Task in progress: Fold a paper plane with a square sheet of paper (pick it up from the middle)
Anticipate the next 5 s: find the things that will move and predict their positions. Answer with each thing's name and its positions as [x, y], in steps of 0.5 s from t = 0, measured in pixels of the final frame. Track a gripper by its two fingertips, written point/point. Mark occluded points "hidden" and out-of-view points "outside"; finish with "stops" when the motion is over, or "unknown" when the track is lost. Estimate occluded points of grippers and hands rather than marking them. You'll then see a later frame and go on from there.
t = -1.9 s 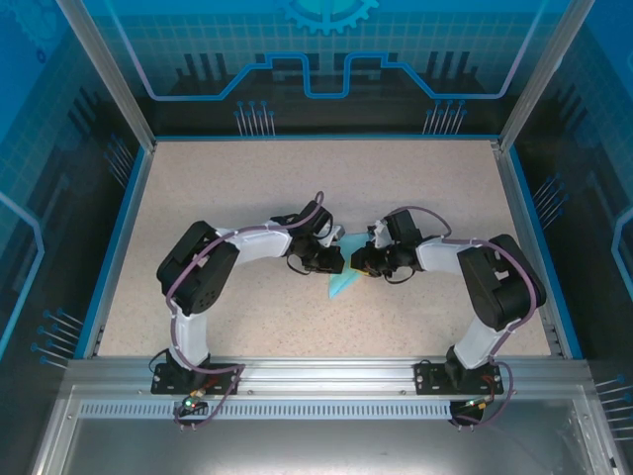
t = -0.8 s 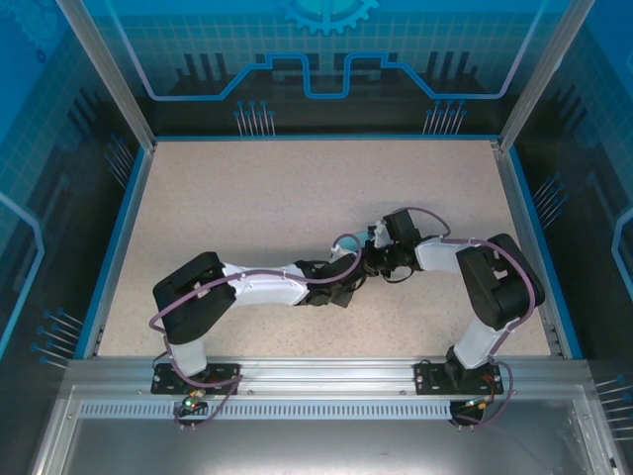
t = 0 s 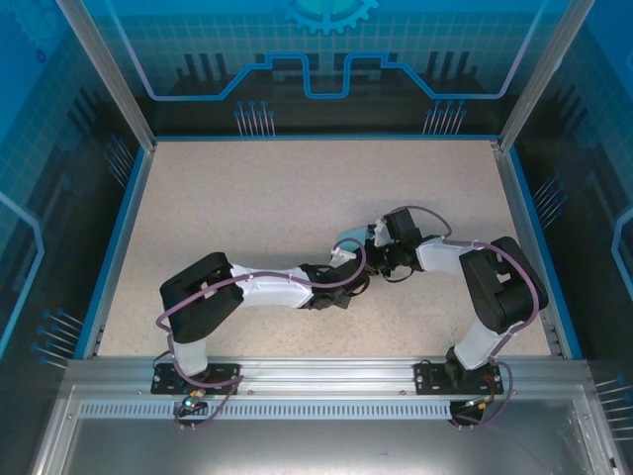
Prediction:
robot's left gripper: [334, 285]/[338, 287] [332, 284]/[343, 288] [334, 282]/[347, 287] [332, 281]/[335, 282] [344, 268]/[344, 268] [347, 266]/[347, 266] [345, 267]/[345, 267] [346, 267]/[346, 267] [345, 267]/[345, 267] [344, 266]/[349, 266] [345, 260]/[347, 260]
robot's right gripper: [348, 265]/[350, 266] [348, 265]/[350, 266] [349, 266]/[350, 267] [350, 266]/[357, 270] [355, 272]/[359, 273] [331, 289]/[333, 290] [328, 289]/[330, 290] [325, 287]/[326, 288] [323, 285]/[323, 285] [340, 284]/[341, 285] [344, 289]/[345, 290]

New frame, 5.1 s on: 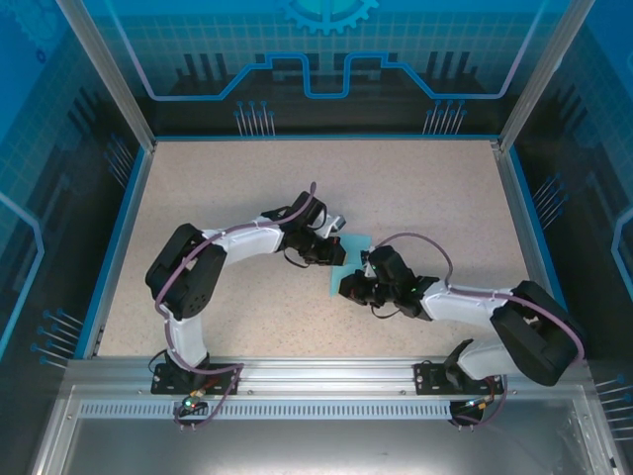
robot's left gripper: [344, 264]/[345, 264] [340, 276]/[340, 276] [340, 275]/[341, 275] [340, 275]/[341, 275] [340, 275]/[340, 275] [342, 268]/[343, 268] [338, 267]/[338, 267] [337, 269]/[337, 269] [330, 264]/[337, 265] [335, 277]/[349, 282] [332, 280]/[345, 285]
robot's right gripper: [339, 289]/[340, 289] [328, 286]/[328, 286] [329, 293]/[329, 293] [329, 289]/[329, 289] [348, 270]/[351, 272] [357, 266]/[365, 272] [354, 266]/[362, 273] [348, 260]/[355, 266] [347, 263]/[351, 265] stops

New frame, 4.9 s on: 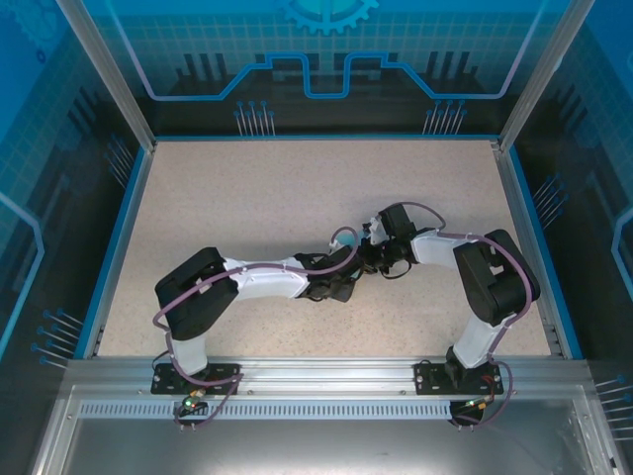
light blue folded paper: [347, 257] [347, 257] [347, 257] [346, 263] [344, 270] stops
robot's left gripper: [331, 282]/[345, 287] [334, 279]/[342, 282] [336, 280]/[339, 281] [334, 282]/[334, 282] [333, 290]/[334, 290] [331, 290]/[332, 290] stops
robot's right gripper: [347, 265]/[348, 266] [346, 264]/[348, 265] [346, 264]/[349, 266] [352, 255]/[360, 259] [358, 263]/[365, 266] [335, 273]/[338, 274] [330, 271]/[332, 273] stops

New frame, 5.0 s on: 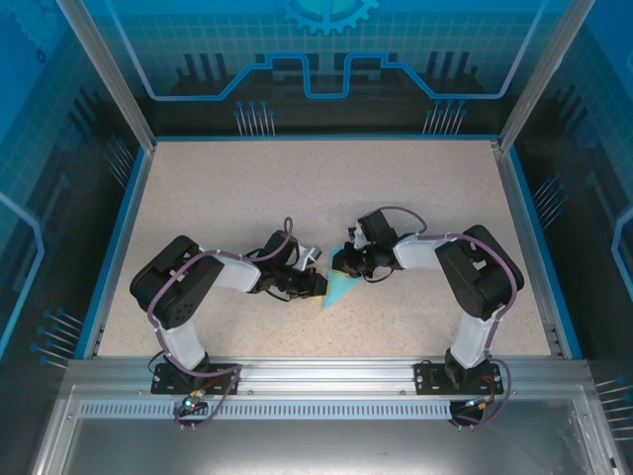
robot's left gripper: [327, 293]/[330, 293] [326, 298]/[327, 297] [326, 298]/[326, 298] [326, 298]/[326, 298] [326, 297]/[326, 297] [326, 297]/[326, 297] [326, 297]/[326, 297] [323, 299]/[325, 298] [322, 304]/[323, 304] [323, 307]/[323, 307] [319, 315]/[321, 314]

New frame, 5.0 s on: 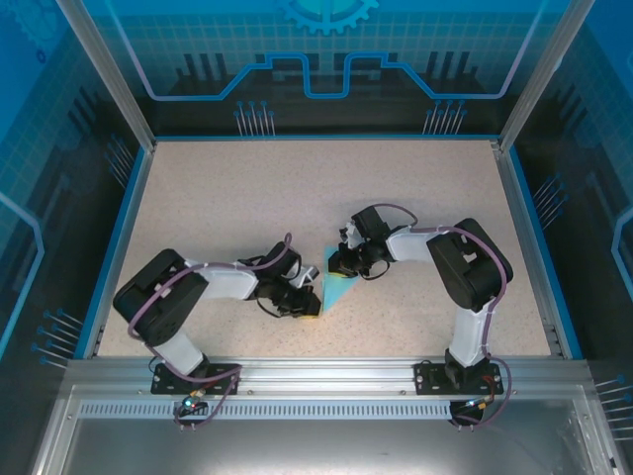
robot's left gripper: [319, 315]/[321, 315] [338, 280]/[339, 280] [333, 295]/[333, 295] [331, 302]/[332, 302] [324, 317]/[324, 316] [328, 301]/[329, 301] stops
robot's right gripper: [329, 273]/[331, 273] [329, 273]/[331, 273] [329, 273]/[330, 273] [328, 273]/[330, 274] [328, 274]/[330, 274] [328, 274]/[330, 274] [328, 273]/[329, 274] [339, 255]/[341, 256] [327, 264]/[329, 264] [332, 268]/[333, 269] [338, 254]/[339, 255]

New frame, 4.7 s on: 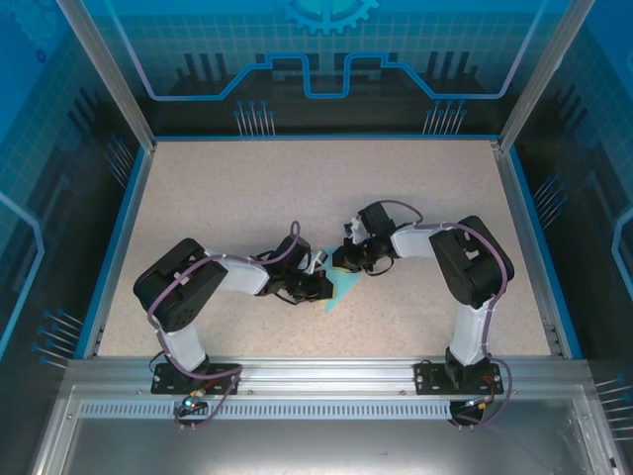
robot's left gripper: [332, 298]/[332, 298] [332, 299]/[332, 299] [332, 299]/[332, 299] [332, 299]/[332, 299] [332, 298]/[332, 298] [325, 298]/[325, 298] [329, 267]/[330, 266] [333, 265]/[334, 265] [338, 272]/[338, 272] [332, 278]/[332, 278] [331, 279]/[331, 279]
robot's right gripper: [333, 265]/[334, 266] [338, 254]/[340, 255] [351, 234]/[353, 236] [348, 226]/[350, 226] [337, 266]/[339, 267] [339, 265]/[343, 266] [355, 270]/[365, 274] [352, 273]/[362, 278] stops

